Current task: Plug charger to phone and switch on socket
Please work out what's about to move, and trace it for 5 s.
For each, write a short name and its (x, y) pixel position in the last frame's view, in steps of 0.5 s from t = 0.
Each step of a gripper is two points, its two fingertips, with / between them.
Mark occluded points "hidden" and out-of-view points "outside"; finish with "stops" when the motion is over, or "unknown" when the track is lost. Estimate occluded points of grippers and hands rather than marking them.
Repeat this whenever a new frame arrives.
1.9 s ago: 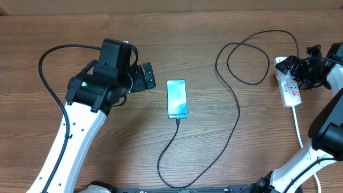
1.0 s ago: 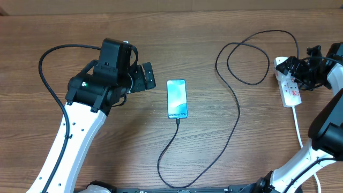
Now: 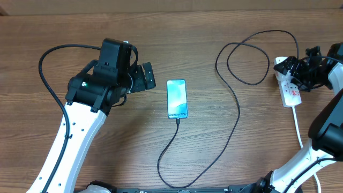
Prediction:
robot's left gripper: (122, 81)/(151, 75) (122, 81)/(151, 75) (122, 81)/(151, 75) (122, 81)/(151, 75) (122, 83)/(151, 76) (112, 90)/(141, 83) (96, 99)/(122, 93) (88, 106)/(115, 104) (92, 114)/(120, 113) stops
robot's right gripper: (275, 68)/(291, 80) (294, 69)/(311, 85) (303, 64)/(324, 80) stops

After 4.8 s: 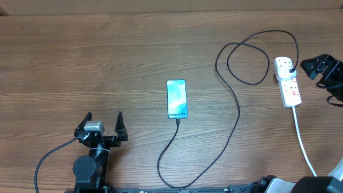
robot's right gripper: (303, 64)/(324, 80) (303, 64)/(324, 80) (303, 65)/(324, 80) (304, 63)/(325, 79) (301, 52)/(324, 63) (247, 61)/(273, 54) (232, 98)/(258, 86) (231, 112)/(257, 100) (233, 116)/(259, 105) stops

